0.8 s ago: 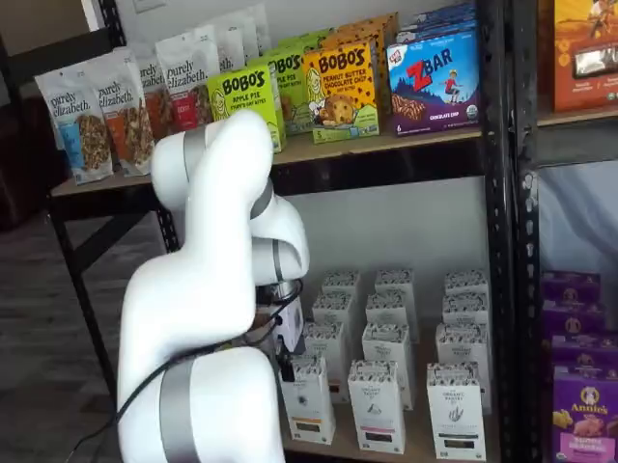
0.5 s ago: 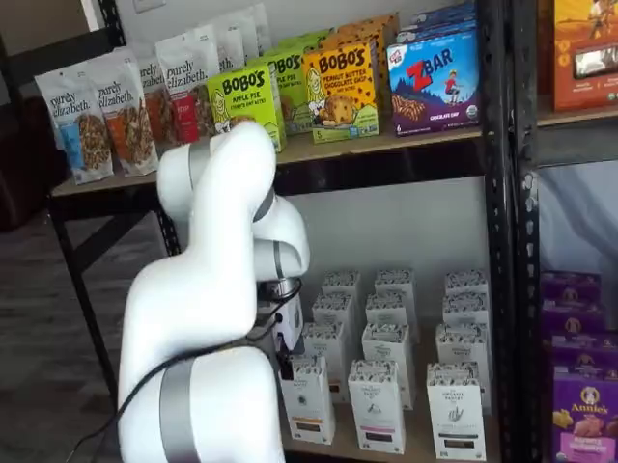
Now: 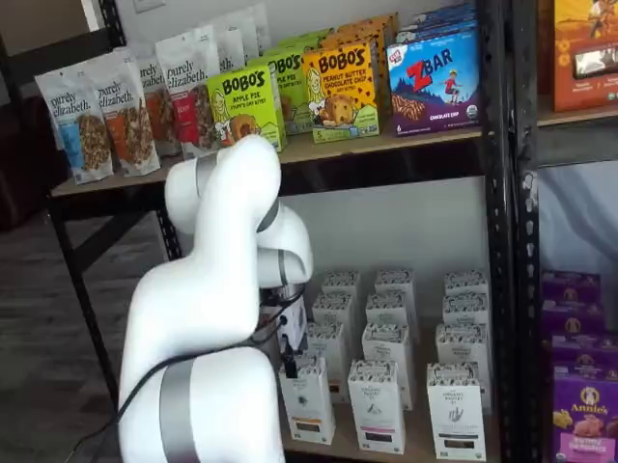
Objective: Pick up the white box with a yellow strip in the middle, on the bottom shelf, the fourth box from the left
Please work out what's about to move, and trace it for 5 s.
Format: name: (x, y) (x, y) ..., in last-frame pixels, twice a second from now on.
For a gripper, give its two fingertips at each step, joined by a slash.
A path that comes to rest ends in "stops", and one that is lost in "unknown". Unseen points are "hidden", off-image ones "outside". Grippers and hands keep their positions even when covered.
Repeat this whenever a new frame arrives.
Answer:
white box with yellow strip: (308, 400) (308, 400) (308, 400) (308, 400) (308, 400) (308, 400) (308, 400) (300, 407) (292, 412) stops
gripper: (292, 367)/(301, 341) (297, 370)/(306, 345) (300, 377)/(308, 351) (303, 379)/(311, 354) (304, 378)/(310, 358) (304, 378)/(309, 361) (304, 376)/(308, 363) (297, 383)/(301, 369) (287, 389)/(292, 374) (284, 389)/(290, 374) (281, 387)/(287, 371)

